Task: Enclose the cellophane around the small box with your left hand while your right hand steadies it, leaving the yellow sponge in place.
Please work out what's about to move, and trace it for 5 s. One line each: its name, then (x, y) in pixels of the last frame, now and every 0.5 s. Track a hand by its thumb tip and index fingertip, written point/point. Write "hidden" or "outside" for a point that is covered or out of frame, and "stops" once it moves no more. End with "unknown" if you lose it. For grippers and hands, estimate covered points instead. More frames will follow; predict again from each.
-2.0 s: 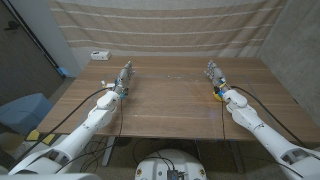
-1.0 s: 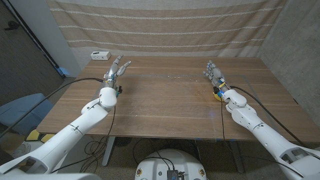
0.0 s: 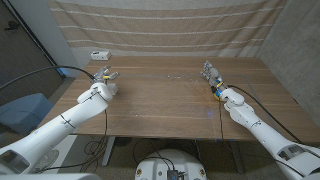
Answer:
small white box: (112, 89) (112, 89) (112, 89) (112, 89) (113, 89) hidden hidden hidden (135, 66) (147, 66) (157, 71)
left robot hand: (118, 74)/(110, 66) (117, 79)/(109, 71) (116, 84)/(109, 74) (118, 86)/(111, 78) (119, 87)/(112, 80) (117, 87)/(112, 80) (117, 81)/(114, 74) (128, 72)/(126, 66) (139, 66)/(139, 60) (150, 67)/(151, 62) (159, 71)/(162, 66)

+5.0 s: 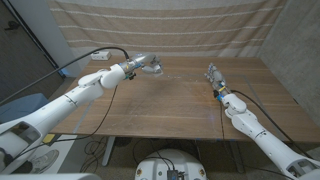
small white box: (157, 71) (164, 78) (167, 85) (168, 91) (168, 94) stops
left robot hand: (159, 71)/(162, 66) (165, 78)/(169, 73) (168, 85)/(172, 80) (167, 91)/(173, 86) (167, 95)/(174, 90) (167, 97)/(175, 93) (167, 97)/(177, 92) (168, 93)/(179, 84) (165, 84)/(173, 73) (157, 83)/(163, 73) (146, 86)/(153, 77)

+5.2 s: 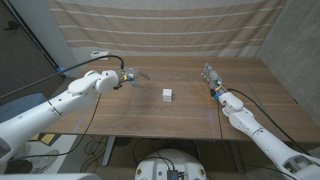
clear cellophane sheet: (126, 103) (126, 103) (126, 103) (126, 103) (126, 103) (127, 103) (129, 103) (133, 102) (138, 101) (146, 98) (155, 96)
left robot hand: (142, 87)/(150, 79) (135, 94)/(144, 87) (127, 98)/(138, 92) (122, 100)/(134, 94) (123, 103)/(134, 98) (125, 104)/(134, 100) (128, 104)/(135, 100) (132, 99)/(138, 96) (136, 94)/(140, 92) (145, 88)/(148, 86) (155, 85)/(158, 83)
right robot hand: (202, 74)/(206, 63) (198, 75)/(203, 63) (197, 75)/(201, 64) (195, 75)/(199, 64) (196, 74)/(200, 63) (196, 74)/(200, 63) (197, 73)/(201, 62) (197, 72)/(201, 61) (197, 72)/(201, 61) (199, 71)/(203, 61) (201, 71)/(205, 61)

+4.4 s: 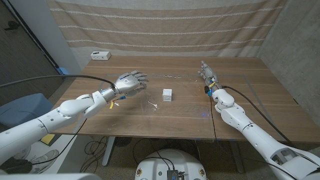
clear cellophane sheet: (145, 98) (153, 96) (161, 95) (168, 95) (172, 99) (175, 102) (174, 104) stops
left robot hand: (143, 89)/(146, 87) (153, 85)/(156, 83) (163, 82)/(166, 80) (172, 82)/(174, 80) (178, 87)/(181, 84) (184, 92)/(187, 89) (185, 98)/(189, 93) (186, 100)/(193, 96) (190, 96)/(201, 86) (188, 82)/(194, 75) (176, 73)/(180, 70)
right robot hand: (198, 71)/(202, 61) (201, 71)/(205, 61) (203, 71)/(207, 61) (205, 72)/(210, 61) (208, 72)/(214, 62) (211, 73)/(217, 63) (213, 74)/(219, 64) (213, 73)/(219, 64) (213, 73)/(219, 63) (212, 73)/(217, 63) (208, 71)/(211, 63)

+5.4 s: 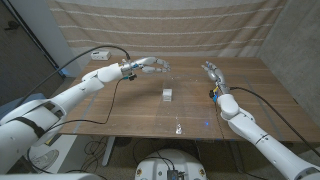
left robot hand: (166, 71)/(170, 71) (157, 73)/(161, 75) (149, 75)/(159, 76) (144, 77)/(153, 82) (142, 80)/(153, 86) (142, 84)/(158, 85) (142, 87)/(159, 87) (147, 84)/(164, 83) (152, 87)/(165, 88) (156, 89)/(167, 92) (159, 91)/(169, 95)
right robot hand: (202, 66)/(206, 62) (194, 71)/(198, 64) (189, 76)/(190, 69) (182, 84)/(184, 76) (178, 93)/(179, 83) (177, 102)/(176, 92) (181, 109)/(178, 97) (184, 112)/(181, 100) (185, 116)/(182, 100) (187, 119)/(183, 101) (187, 126)/(182, 104)

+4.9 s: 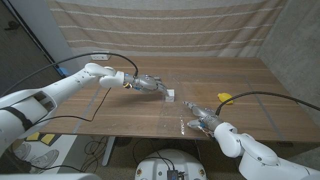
clear cellophane sheet: (174, 105) (176, 105) (177, 105) (178, 105) (179, 100) (179, 91) (178, 86) (178, 84) (177, 82) (176, 82) (175, 83)
right robot hand: (187, 124)/(182, 102) (186, 134)/(180, 112) (186, 135)/(179, 118) (180, 130)/(180, 123) (182, 114)/(181, 110) (189, 96)/(187, 92) (189, 86)/(187, 83) (185, 81)/(183, 78) (184, 75)/(183, 72) (179, 76)/(178, 72) (174, 79)/(174, 75)

